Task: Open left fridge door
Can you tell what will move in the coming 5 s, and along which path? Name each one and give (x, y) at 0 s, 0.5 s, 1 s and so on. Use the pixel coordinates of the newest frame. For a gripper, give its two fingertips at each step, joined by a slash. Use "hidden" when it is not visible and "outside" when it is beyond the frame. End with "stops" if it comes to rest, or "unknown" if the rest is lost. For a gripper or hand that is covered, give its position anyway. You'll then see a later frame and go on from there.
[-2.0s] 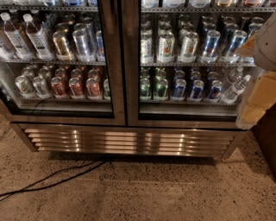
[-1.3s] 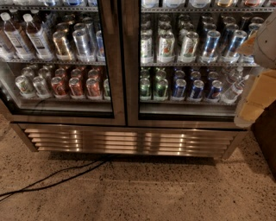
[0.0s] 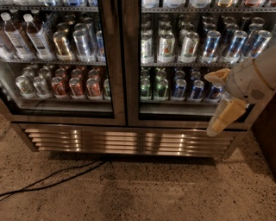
steel-framed glass fridge door: (61, 61) (61, 61) (61, 61) (61, 61) (61, 61) (61, 61) (61, 61) (61, 61) (61, 61) (64, 63) (72, 66)
robot gripper: (206, 77)/(210, 134) (202, 74)/(210, 133) (198, 70)/(210, 131) (180, 75)/(194, 133) (162, 78)/(173, 136) (159, 75)/(172, 133) (159, 70)/(171, 133) (160, 66)/(170, 136) (160, 62)/(169, 139) (155, 47)/(161, 120) (154, 46)/(160, 120)

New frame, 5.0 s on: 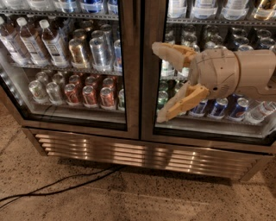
steel-framed glass fridge door: (72, 66) (72, 73) (72, 79) (72, 79) (69, 81) (65, 82) stops
robot gripper: (154, 46)/(160, 120) (153, 48)/(160, 120) (151, 53)/(160, 120) (151, 44)/(159, 111) (153, 39)/(159, 108) (156, 36)/(160, 108) (156, 48)/(161, 127) (155, 68)/(163, 155) (154, 71)/(162, 159) (129, 46)/(132, 129) (121, 37)/(121, 120)

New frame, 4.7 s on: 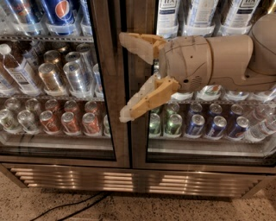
steel-framed glass fridge door: (63, 83) (63, 83) (63, 83) (66, 82) (76, 79) (82, 77) (82, 77) (82, 77) (80, 76) (76, 75) (58, 106)
robot gripper: (121, 38)/(122, 120) (120, 37)/(120, 120) (120, 37)/(118, 121) (123, 36)/(114, 118) (131, 35)/(110, 109) (136, 35)/(106, 103) (135, 35)/(106, 91) (135, 35)/(105, 72) (124, 43)/(104, 65) (108, 55)/(103, 64) (102, 59)/(103, 63)

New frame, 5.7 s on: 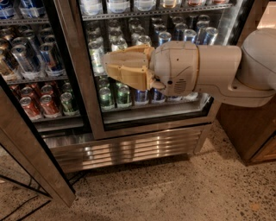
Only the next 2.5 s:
steel-framed glass fridge door: (25, 167) (43, 107) (70, 79) (76, 79) (51, 78) (23, 76)

